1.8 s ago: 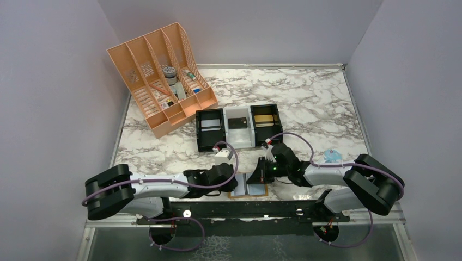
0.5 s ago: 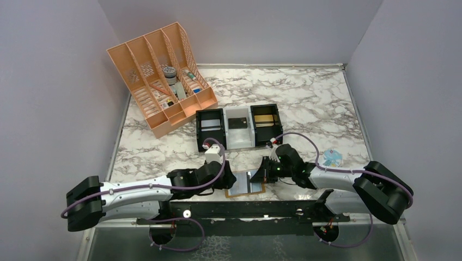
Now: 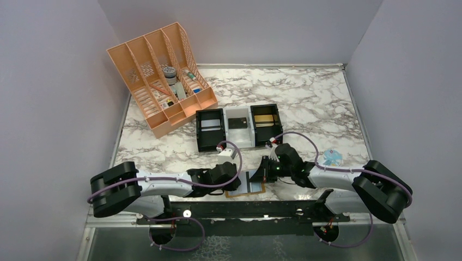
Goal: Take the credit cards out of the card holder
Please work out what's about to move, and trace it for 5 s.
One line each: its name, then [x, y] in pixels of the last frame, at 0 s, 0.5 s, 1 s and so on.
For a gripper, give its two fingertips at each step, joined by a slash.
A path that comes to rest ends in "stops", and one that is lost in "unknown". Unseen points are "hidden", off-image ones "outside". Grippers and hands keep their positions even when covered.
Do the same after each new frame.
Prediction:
grey credit card with black stripe: [243, 182] [243, 181] [246, 176] [255, 159] [235, 138] [217, 119] hidden hidden hidden hidden hidden
robot's left gripper: [238, 182]/[240, 182] [239, 183]/[240, 183] [238, 183]/[238, 183] [233, 172]/[238, 173] [210, 147]/[215, 146] [182, 138]/[187, 134] [164, 139]/[184, 131] stops
robot's right gripper: [251, 180]/[251, 180] [246, 182]/[247, 182] [249, 178]/[249, 178] [258, 159]/[258, 159] [246, 134]/[246, 134] [218, 122]/[218, 122] [212, 125]/[212, 125] [211, 122]/[211, 122] [209, 121]/[209, 120] [210, 126]/[210, 119] [209, 127]/[210, 120]

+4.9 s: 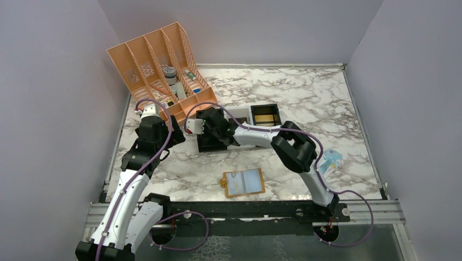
robot's left gripper: [160, 139]/[181, 131] [161, 139]/[181, 132] [161, 139]/[181, 132] [161, 139]/[181, 132] [162, 140]/[182, 133] [162, 141]/[183, 133] [163, 141]/[183, 134] [171, 142]/[190, 136] [195, 150]/[210, 146] [208, 175]/[221, 173] [215, 177]/[220, 175]
robot's right gripper: [210, 127]/[210, 119] [209, 128]/[209, 121] [207, 124]/[208, 115] [212, 122]/[219, 116] [236, 174]/[242, 171] [236, 181]/[243, 178] [237, 180]/[238, 180] [236, 179]/[236, 179] [236, 175]/[239, 174] [230, 181]/[237, 178] [226, 181]/[236, 177]

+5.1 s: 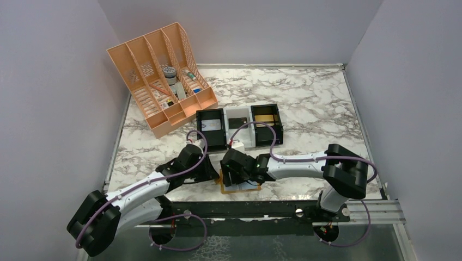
robot's left gripper: [216, 176]/[219, 176] [217, 176]/[217, 176] [215, 176]/[215, 176] [215, 174]/[216, 174] [215, 173]/[218, 172] [217, 170]/[221, 169] [220, 169]/[225, 169] [214, 167]/[219, 166] [213, 168]/[217, 167] [213, 170]/[218, 169] [217, 171]/[222, 170]
robot's right gripper: [225, 181]/[237, 177] [225, 180]/[236, 176] [229, 178]/[236, 176] [227, 178]/[239, 173] [227, 177]/[237, 173] [228, 175]/[235, 173] [230, 175]/[238, 173] [228, 176]/[237, 173] [233, 174]/[233, 174] stops

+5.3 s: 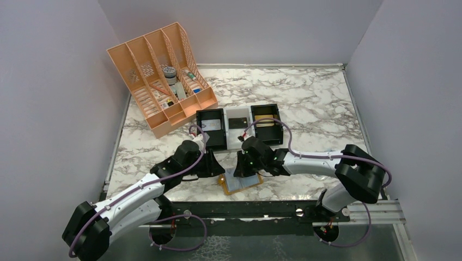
robot's left gripper: [221, 171]/[225, 171] [225, 171]/[231, 170] [228, 175]/[234, 174] [236, 175]/[242, 175] [248, 172]/[255, 172] [238, 171]/[245, 171] [238, 175]/[245, 173] [238, 176]/[244, 175] stops
robot's right gripper: [235, 174]/[235, 174] [237, 173]/[237, 173] [238, 172]/[238, 172] [238, 170]/[242, 169] [256, 156]/[262, 157] [249, 167]/[251, 166] [248, 173]/[249, 173] stops

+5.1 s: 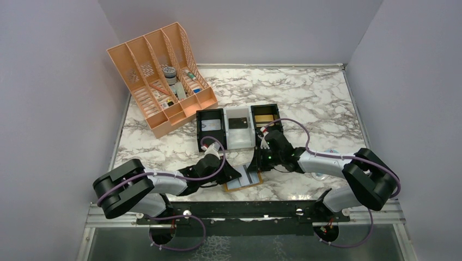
grey credit card with black stripe: [243, 175] [242, 175] [237, 175] [234, 165] [230, 158] [229, 155] [230, 156] [230, 156] [233, 146] [229, 133] [217, 129]
robot's left gripper: [239, 175]/[241, 175] [242, 175]/[243, 174] [237, 175]/[237, 175] [232, 160]/[232, 160] [225, 153]/[225, 153] [228, 154]/[228, 154] [228, 155]/[228, 155] [228, 155]/[228, 155] [215, 146]/[227, 146] [179, 140]/[200, 136] [155, 141]/[176, 132]
robot's right gripper: [248, 170]/[249, 170] [248, 170]/[249, 170] [248, 170]/[249, 170] [244, 155]/[253, 153] [240, 146]/[246, 145] [234, 154]/[235, 153] [233, 156]/[233, 156] [232, 156]/[232, 156] [235, 148]/[235, 148] [231, 131]/[231, 131] [215, 129]/[215, 129]

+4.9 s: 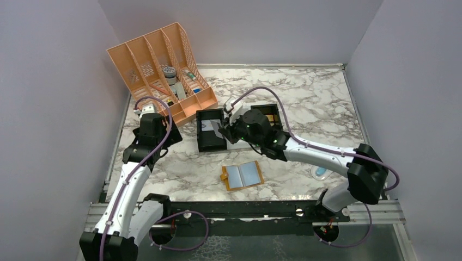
robot's left gripper: [157, 142]/[177, 133] [151, 140]/[171, 130] [151, 140]/[171, 131] [150, 140]/[171, 131] [150, 140]/[170, 131] [150, 140]/[170, 131] [150, 140]/[170, 131] [158, 140]/[178, 132] [179, 144]/[196, 138] [201, 164]/[215, 160] [210, 171]/[223, 168]
robot's right gripper: [219, 129]/[219, 129] [209, 122]/[209, 122] [209, 120]/[209, 120] [209, 122]/[209, 122] [208, 124]/[209, 121] [209, 126]/[210, 119] [205, 128]/[208, 120] [221, 125]/[231, 116] [245, 158]/[259, 152] [249, 167]/[262, 161] [249, 170]/[260, 167]

